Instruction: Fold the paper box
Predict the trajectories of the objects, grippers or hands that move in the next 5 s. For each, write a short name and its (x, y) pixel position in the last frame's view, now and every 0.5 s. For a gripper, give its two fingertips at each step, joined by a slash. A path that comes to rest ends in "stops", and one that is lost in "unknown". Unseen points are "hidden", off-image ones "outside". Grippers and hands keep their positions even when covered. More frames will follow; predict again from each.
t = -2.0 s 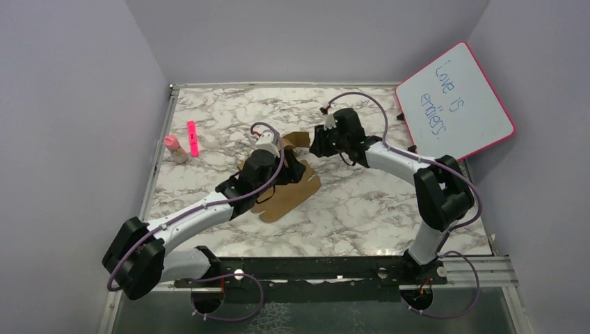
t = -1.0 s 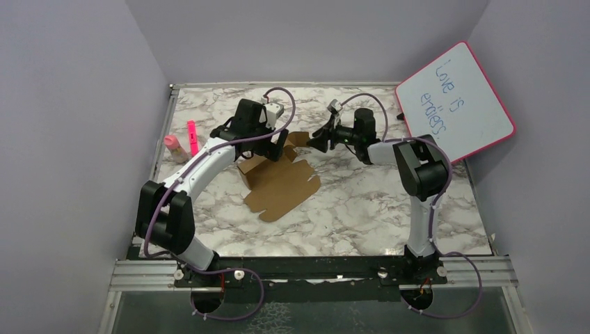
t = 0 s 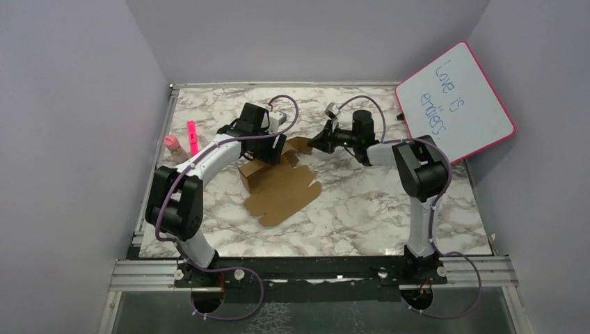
brown cardboard box: (280, 181) (279, 184) (277, 188) (268, 187) (261, 185) (261, 186) stops
robot's right gripper: (307, 144)/(307, 143) (302, 147)/(302, 147) (295, 160)/(295, 160) (297, 163)/(297, 163) (297, 163)/(297, 163) (297, 162)/(297, 162) (289, 168)/(290, 168) (281, 176)/(284, 173) (280, 174)/(287, 166) (295, 159)/(303, 150) (286, 169)/(293, 156)

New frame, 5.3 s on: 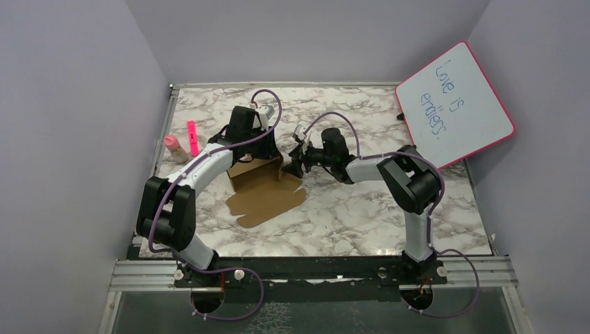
brown cardboard box: (265, 188) (265, 188) (265, 188) (266, 184) (268, 181) (274, 181) (282, 181) (284, 182) stops
robot's left gripper: (274, 153)/(279, 154) (275, 153)/(279, 154) (275, 153)/(280, 154) (268, 147)/(280, 149) (256, 148)/(269, 149) (263, 150)/(272, 150) (267, 151)/(276, 152) (273, 153)/(282, 153) (280, 156)/(288, 156) (264, 147)/(277, 147) (273, 157)/(285, 157)
robot's right gripper: (282, 169)/(288, 156) (278, 167)/(284, 154) (276, 165)/(280, 156) (277, 162)/(281, 155) (278, 162)/(281, 155) (275, 158)/(280, 150) (279, 154)/(282, 150) (286, 154)/(288, 152) stops

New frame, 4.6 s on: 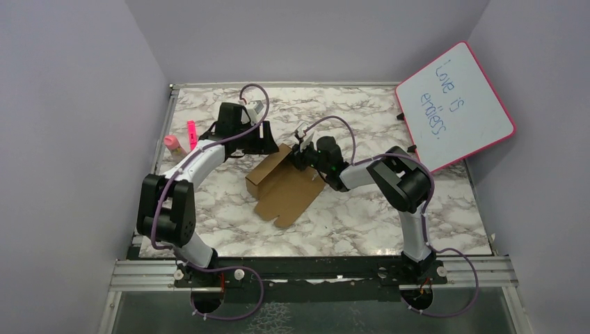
brown cardboard box: (284, 185) (287, 185) (287, 185) (289, 184) (291, 183) (292, 183) (296, 185) (301, 185) stops
robot's left gripper: (265, 148)/(278, 149) (274, 158)/(286, 157) (278, 156)/(286, 155) (280, 154)/(287, 154) (282, 155)/(289, 155) (284, 156)/(290, 156) (287, 157)/(293, 157) (284, 161)/(296, 161) (271, 156)/(286, 156) (283, 148)/(301, 153) (288, 145)/(302, 149)
robot's right gripper: (284, 156)/(286, 155) (284, 156)/(285, 155) (288, 155)/(290, 153) (291, 153)/(293, 152) (292, 152)/(296, 150) (294, 153)/(298, 152) (297, 153)/(302, 152) (294, 157)/(305, 154) (302, 157)/(323, 153) (322, 163)/(346, 162) (324, 163)/(349, 163)

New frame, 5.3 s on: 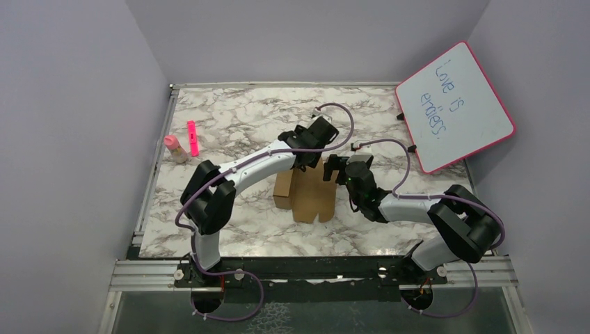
brown cardboard box: (305, 185) (305, 185) (304, 185) (292, 180) (280, 176) (277, 178) (277, 178) (277, 178) (276, 178) (273, 179) (270, 180)
robot's left gripper: (293, 151)/(306, 157) (287, 156)/(295, 161) (285, 156)/(287, 157) (269, 161)/(272, 161) (266, 172)/(269, 171) (260, 169)/(270, 166) (253, 151)/(272, 147) (277, 148)/(293, 147) (284, 150)/(289, 150) (271, 155)/(273, 155) (255, 160)/(260, 159)
robot's right gripper: (326, 162)/(350, 163) (330, 161)/(355, 162) (332, 159)/(356, 161) (330, 144)/(356, 144) (320, 147)/(346, 141) (310, 150)/(335, 141) (312, 157)/(337, 150) (319, 163)/(344, 158) (318, 161)/(343, 156) (311, 165)/(335, 159) (300, 173)/(320, 167)

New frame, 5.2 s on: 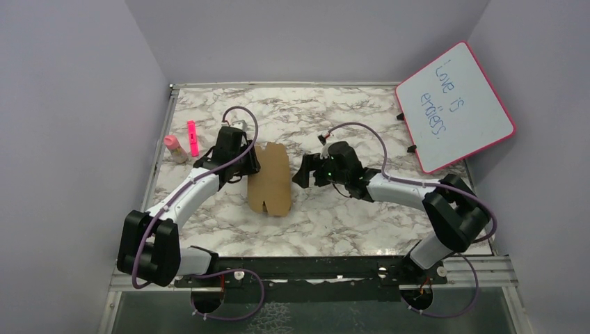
brown cardboard box: (269, 180) (275, 182) (283, 184) (290, 184) (291, 184) (291, 184) (291, 184) (285, 177) (282, 173) stops
robot's left gripper: (250, 167)/(259, 166) (251, 179)/(264, 174) (259, 185)/(271, 178) (273, 186)/(286, 179) (249, 178)/(268, 170) (242, 167)/(261, 157) (255, 164)/(270, 154) (257, 169)/(271, 159) (244, 163)/(262, 154) (225, 151)/(250, 152) (232, 151)/(257, 165)
robot's right gripper: (293, 178)/(312, 174) (282, 176)/(298, 172) (270, 167)/(284, 161) (268, 160)/(284, 151) (297, 165)/(318, 158) (321, 185)/(341, 188) (312, 186)/(327, 195) (300, 160)/(313, 170) (302, 150)/(318, 153) (313, 156)/(331, 147) (302, 184)/(315, 163)

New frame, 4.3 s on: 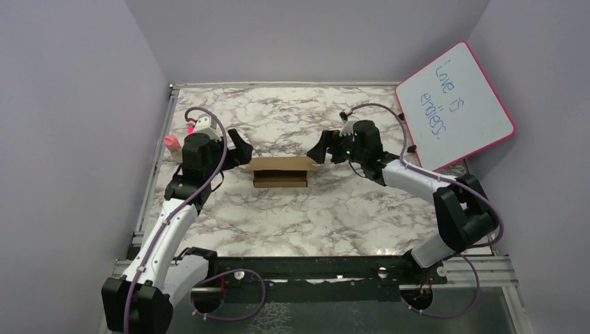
robot's left gripper: (228, 152)/(251, 147) (229, 150)/(254, 158) (234, 154)/(257, 169) (232, 152)/(252, 166) (234, 147)/(249, 159) (237, 149)/(246, 157) (241, 151)/(245, 155) (245, 154)/(248, 156) (246, 152)/(252, 158) (250, 148)/(254, 154) (254, 150)/(254, 151)
robot's right gripper: (308, 153)/(327, 150) (310, 169)/(325, 151) (304, 178)/(319, 159) (299, 162)/(314, 145) (305, 154)/(318, 137) (312, 151)/(319, 139) (309, 152)/(313, 144) (311, 150)/(312, 148) stops

